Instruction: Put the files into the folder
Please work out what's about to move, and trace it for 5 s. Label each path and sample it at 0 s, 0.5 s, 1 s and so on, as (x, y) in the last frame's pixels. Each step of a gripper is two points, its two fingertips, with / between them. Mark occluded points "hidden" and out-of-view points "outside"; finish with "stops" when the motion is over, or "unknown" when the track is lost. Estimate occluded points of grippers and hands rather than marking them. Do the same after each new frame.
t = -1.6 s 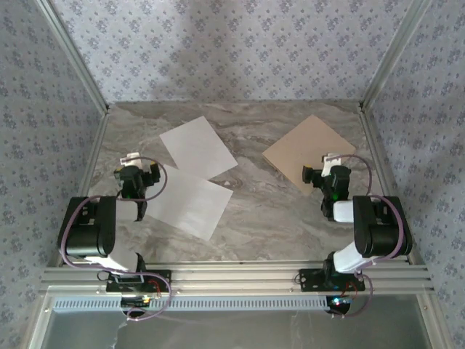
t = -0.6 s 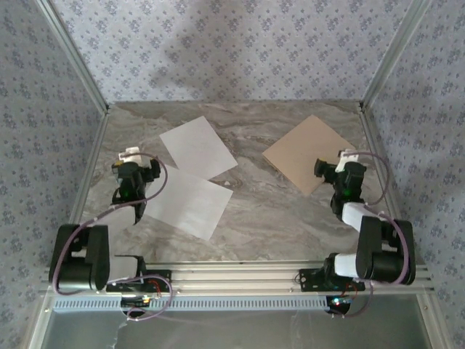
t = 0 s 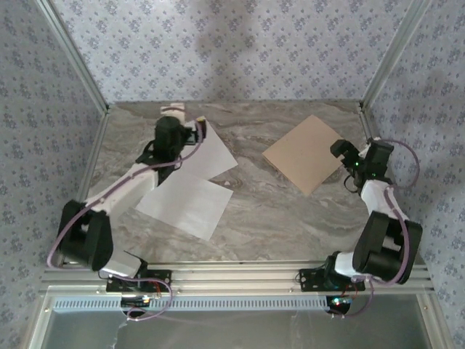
brown cardboard folder: (309, 154) (309, 154) (309, 154) (309, 154) (309, 154) (307, 152) (303, 151) (299, 152) (304, 153) (309, 156) (311, 165)
robot's left gripper: (172, 121)/(199, 121) (225, 133)/(248, 134) (250, 138)/(268, 139) (260, 143)/(277, 144) (263, 146)/(279, 147) (266, 150)/(281, 151) (263, 156)/(278, 156) (259, 163)/(273, 162) (258, 166)/(272, 165) (250, 155)/(268, 155) (236, 163)/(257, 164)
robot's right gripper: (335, 146)/(351, 162) (316, 156)/(327, 175) (310, 157)/(322, 175) (310, 161)/(323, 179) (309, 162)/(322, 180) (307, 160)/(320, 178) (306, 159)/(317, 176) (307, 161)/(315, 175) (311, 164)/(312, 167) (315, 148)/(315, 149) (309, 156)/(309, 156)

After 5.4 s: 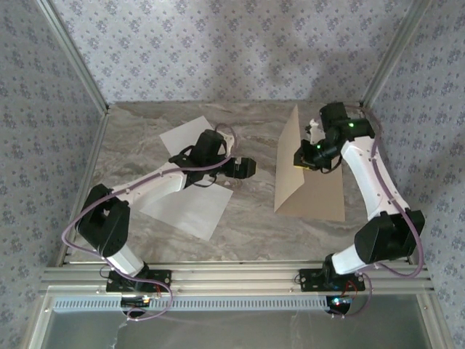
brown cardboard folder: (304, 168) (299, 169) (295, 169) (291, 169) (286, 171) (281, 173) (277, 168) stops
robot's left gripper: (234, 164)/(254, 167) (237, 163)/(256, 165) (243, 162)/(260, 162) (246, 161)/(260, 161) (241, 167)/(248, 165) (228, 169)/(229, 169) (221, 174)/(222, 174) (220, 172)/(220, 172) (215, 173)/(222, 170) (212, 192)/(224, 190) (212, 216)/(224, 214)
robot's right gripper: (295, 165)/(298, 166) (270, 154)/(285, 160) (260, 143)/(271, 154) (258, 141)/(268, 154) (247, 141)/(257, 154) (261, 139)/(271, 153) (268, 148)/(278, 162) (271, 151)/(281, 165) (272, 152)/(282, 165) (268, 154)/(278, 168) (260, 157)/(271, 169)

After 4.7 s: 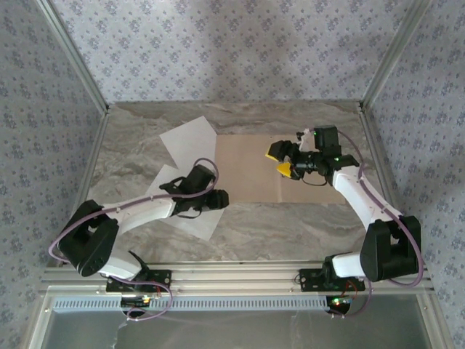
white paper sheet: (185, 201) (175, 207) (164, 212) (156, 214) (156, 214) (156, 214) (156, 214) (157, 214) (160, 211) (164, 207) (168, 204)
robot's left gripper: (214, 203)/(226, 201) (207, 222)/(220, 220) (186, 233)/(201, 231) (161, 226)/(179, 216) (137, 228)/(155, 210) (134, 233)/(152, 213) (138, 230)/(155, 211) (139, 230)/(156, 211) (140, 228)/(156, 209) (146, 220)/(163, 202) (151, 218)/(166, 201)
robot's right gripper: (266, 154)/(276, 167) (256, 157)/(267, 169) (247, 164)/(258, 175) (222, 170)/(235, 177) (190, 186)/(203, 189) (183, 197)/(195, 199) (181, 202)/(193, 203) (182, 207)/(194, 208) (182, 207)/(194, 208) (184, 209)/(197, 210) (182, 206)/(196, 210)

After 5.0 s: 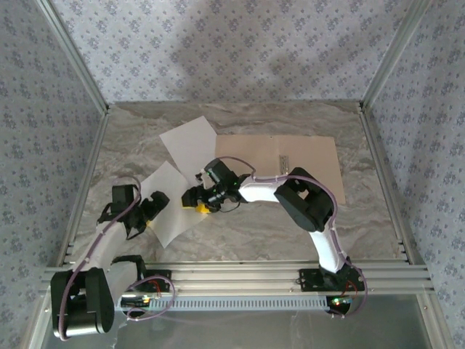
white paper sheet: (168, 204) (166, 204) (165, 203) (163, 202) (162, 202) (163, 201) (165, 198) (174, 189) (197, 167) (210, 154) (211, 148)
robot's left gripper: (151, 218)/(166, 201) (153, 218)/(167, 201) (155, 217)/(167, 201) (155, 216)/(167, 200) (157, 216)/(168, 201) (158, 216)/(168, 201) (155, 209)/(166, 193) (155, 199)/(166, 183) (161, 189)/(170, 176) (193, 186)/(202, 178) (204, 178)/(211, 168)
robot's right gripper: (182, 206)/(196, 210) (178, 203)/(193, 209) (174, 205)/(188, 210) (173, 204)/(186, 210) (172, 203)/(185, 210) (173, 207)/(182, 211) (175, 207)/(181, 210) (181, 185)/(185, 188) (205, 164)/(207, 167) (220, 149)/(223, 151) (224, 137)/(226, 140)

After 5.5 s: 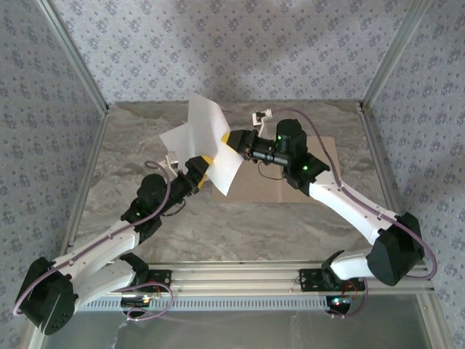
white paper sheet: (211, 143) (217, 145) (220, 149) (217, 148) (214, 144) (210, 142) (205, 143) (195, 145) (225, 140) (250, 150) (246, 161)
robot's left gripper: (207, 171)/(211, 159) (207, 169)/(209, 157) (203, 166)/(204, 155) (205, 168)/(206, 158) (207, 165)/(208, 159) (206, 161)/(206, 160) (199, 155)/(199, 155) (199, 140)/(199, 139) (234, 140)/(235, 140) (243, 154)/(243, 154) (229, 157)/(229, 157)
robot's right gripper: (223, 138)/(225, 140) (225, 142)/(226, 144) (230, 147)/(232, 149) (231, 147)/(233, 149) (232, 145)/(233, 148) (236, 146)/(239, 149) (254, 147)/(260, 156) (270, 158)/(275, 170) (270, 156)/(270, 171) (272, 151)/(267, 164) (270, 155)/(266, 164)

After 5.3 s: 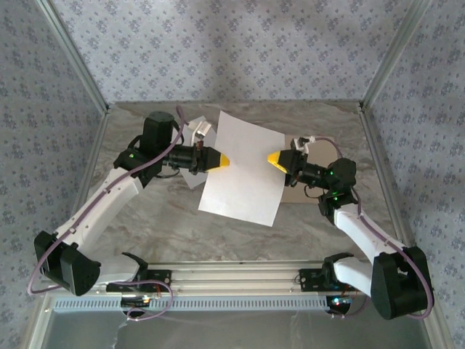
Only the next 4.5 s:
white paper sheet: (243, 169) (238, 168) (236, 166) (237, 168) (239, 171) (254, 173) (279, 169) (306, 163) (314, 162) (312, 164)
robot's left gripper: (228, 164)/(229, 163) (221, 162)/(221, 162) (220, 163)/(220, 162) (219, 162)/(219, 162) (216, 165)/(220, 161) (211, 173)/(218, 168) (221, 188)/(232, 185) (245, 186)/(256, 187) (248, 192)/(259, 193) (235, 204)/(245, 205)
robot's right gripper: (268, 158)/(264, 166) (264, 162)/(262, 168) (262, 164)/(260, 168) (260, 166)/(259, 167) (259, 173)/(259, 173) (267, 173)/(267, 173) (292, 167)/(292, 167) (315, 163)/(315, 163) (320, 163)/(320, 163) (311, 166)/(311, 166)

